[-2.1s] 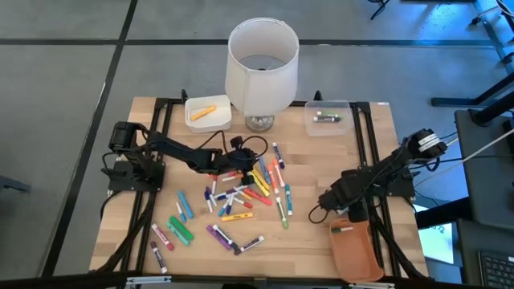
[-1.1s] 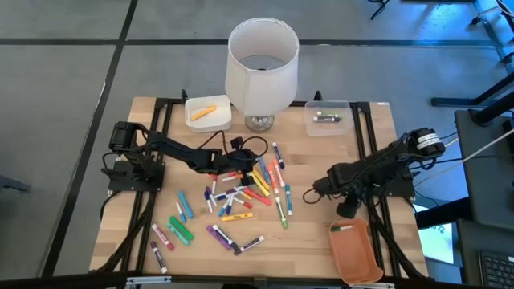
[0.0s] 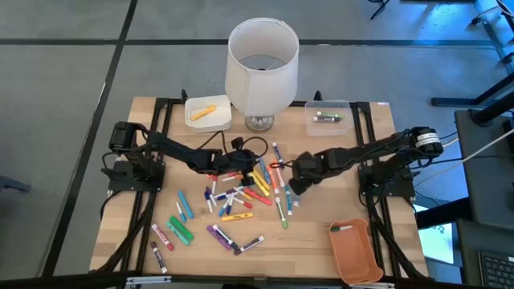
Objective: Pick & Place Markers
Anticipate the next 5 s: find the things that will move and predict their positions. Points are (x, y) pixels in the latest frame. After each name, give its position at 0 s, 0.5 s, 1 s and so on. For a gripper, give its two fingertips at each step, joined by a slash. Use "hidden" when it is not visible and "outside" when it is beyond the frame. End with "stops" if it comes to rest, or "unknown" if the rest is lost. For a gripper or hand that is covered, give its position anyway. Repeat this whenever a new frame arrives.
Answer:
teal and white marker: (296, 193) (296, 193) (296, 193) (299, 190) (310, 185) (323, 173) (331, 149) (330, 128) stops
robot's right gripper: (301, 182)/(306, 178) (287, 180)/(294, 176) (288, 190)/(294, 183) (292, 194)/(296, 186) (301, 189)/(303, 186) (318, 174)/(320, 171) (332, 139)/(334, 136) (331, 116)/(333, 112) (326, 122)/(331, 115) (288, 151)/(293, 147) (278, 161)/(283, 156)

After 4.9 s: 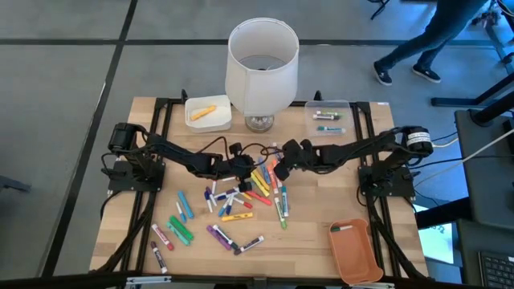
navy and white marker: (278, 155) (278, 155) (278, 155) (278, 155) (278, 155) (278, 155) (283, 153) (304, 142) (311, 134) (319, 125) (325, 119)
robot's right gripper: (278, 160)/(283, 155) (277, 164)/(281, 158) (277, 165)/(281, 159) (276, 165)/(280, 160) (276, 158)/(281, 153) (277, 160)/(282, 156) (283, 160)/(285, 158) (313, 141)/(314, 138) (330, 117)/(332, 114) (329, 119)/(338, 108) (311, 145)/(319, 135)

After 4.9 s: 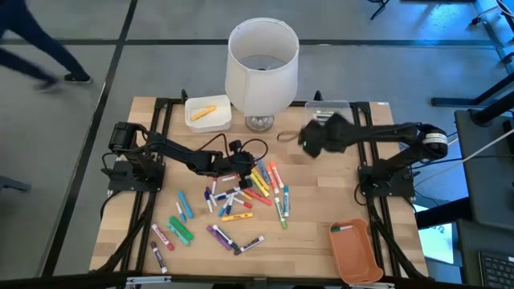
pink highlighter: hidden hidden hidden (242, 161) (245, 161) hidden hidden hidden hidden (206, 121) (207, 123)
robot's left gripper: (255, 159)/(257, 164) (256, 157)/(258, 162) (247, 162)/(250, 166) (243, 161)/(245, 164) (247, 161)/(248, 163) (246, 158)/(249, 164) (249, 152)/(250, 155) (220, 121)/(222, 124) (204, 108)/(208, 113) (217, 128)/(222, 134) (226, 158)/(229, 164)
robot's right gripper: (316, 136)/(325, 127) (280, 171)/(285, 164) (279, 168)/(283, 162) (280, 174)/(284, 167) stops

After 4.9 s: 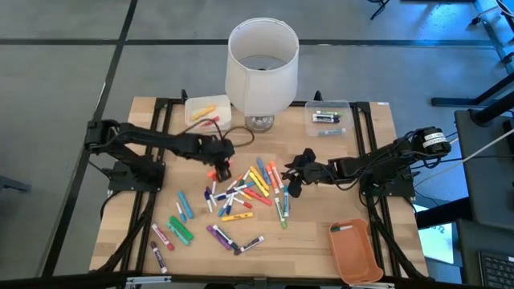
teal and white marker: (286, 201) (286, 201) (286, 201) (286, 201) (286, 201) (286, 201) (287, 201) (291, 202) (296, 203) (301, 204) (303, 204)
orange highlighter: (219, 168) hidden hidden hidden (216, 119) hidden (218, 122) stops
yellow highlighter: (260, 178) (260, 178) (260, 178) (260, 178) (260, 178) (260, 178) (261, 177) (261, 172) (259, 168) hidden (218, 117)
blue highlighter: (263, 170) (263, 170) (263, 170) (263, 170) (263, 170) (263, 170) (265, 170) (270, 165) (276, 155) (283, 148) (288, 142)
orange and white marker: (273, 179) (273, 179) (273, 179) (273, 179) (273, 179) (273, 179) (275, 178) (285, 172) (302, 162) (317, 153) (324, 150)
orange and white marker: (277, 174) (277, 174) (277, 174) (277, 174) (277, 174) (277, 174) (279, 174) (289, 169) (307, 158) (322, 150) (329, 147)
robot's left gripper: (226, 158)/(229, 164) (223, 164)/(226, 170) (225, 154)/(226, 157) (219, 121)/(221, 124) (211, 109)/(214, 114) (243, 154)/(243, 160) (258, 170)/(258, 175) (258, 171)/(257, 176) (256, 170)/(256, 173) (254, 152)/(254, 156) (222, 129)/(223, 132)
robot's right gripper: (281, 173)/(284, 166) (281, 173)/(284, 166) (281, 172)/(284, 165) (281, 172)/(284, 165) (281, 172)/(284, 165) (281, 174)/(284, 167) (281, 174)/(284, 167) (282, 176)/(285, 169) (282, 175)/(285, 168) (284, 169)/(288, 162) (286, 151)/(290, 144)

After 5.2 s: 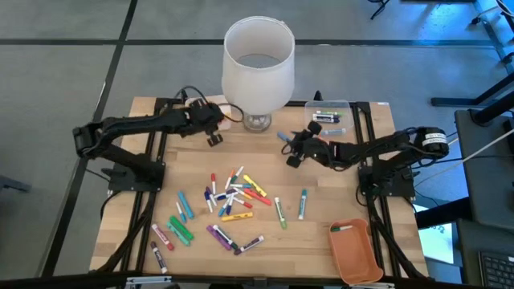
yellow highlighter: (218, 117) (215, 118) (213, 118) hidden hidden (197, 117) (196, 117) stops
orange and white marker: (324, 150) (320, 154) (314, 159) (306, 164) (298, 168) (291, 172) (282, 177) (275, 182) (267, 186) stops
orange and white marker: (330, 147) hidden hidden hidden hidden hidden hidden hidden (325, 152) (323, 157) (319, 163)
table lamp with white shade: (259, 71) (259, 65) (258, 62) (254, 65) (250, 67) (247, 69) stops
clear plastic container: (328, 118) (328, 118) (328, 118) (328, 118) (328, 118) (328, 118) (329, 118) (329, 118) (329, 118) (331, 124) (332, 129)
robot's left gripper: (214, 119)/(215, 122) (208, 117)/(211, 121) (210, 125)/(212, 128) (198, 130)/(200, 133) (198, 121)/(201, 124) (198, 112)/(201, 115) (196, 111)/(200, 115) (199, 122)/(204, 126) (205, 127)/(209, 132) (211, 138)/(215, 143) (214, 145)/(217, 150)
robot's right gripper: (287, 139)/(291, 131) (290, 133)/(295, 126) (289, 133)/(294, 127) (288, 137)/(293, 130) (289, 137)/(294, 131) (288, 138)/(293, 132) (291, 135)/(297, 129) (293, 134)/(298, 129) (293, 142)/(298, 137) (291, 150)/(293, 148) (293, 147)/(295, 145)

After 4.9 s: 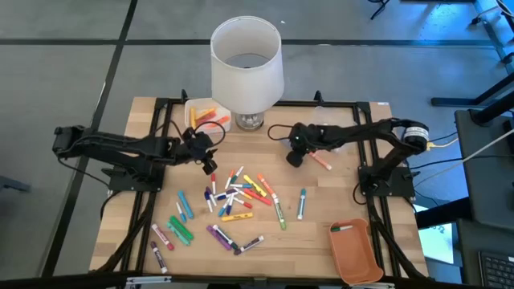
blue highlighter: (294, 147) (276, 154) (266, 161) (258, 167) (254, 172) (253, 174) (252, 177) (252, 177) (245, 170) (240, 164) (238, 161)
orange and white marker: (320, 161) (312, 171) hidden hidden hidden hidden (301, 183) (301, 183) hidden hidden hidden
robot's left gripper: (214, 144)/(217, 149) (218, 153)/(221, 159) (228, 169)/(230, 176) (236, 169)/(239, 180) (240, 166)/(243, 177) (243, 168)/(244, 177) (243, 173)/(244, 175) (241, 174)/(242, 176) (239, 172)/(239, 174) (234, 165)/(235, 168) (234, 164)/(234, 166)
robot's right gripper: (293, 149)/(295, 146) (280, 155)/(281, 152) (262, 174)/(263, 170) (253, 174)/(254, 171) (253, 176)/(254, 173) stops

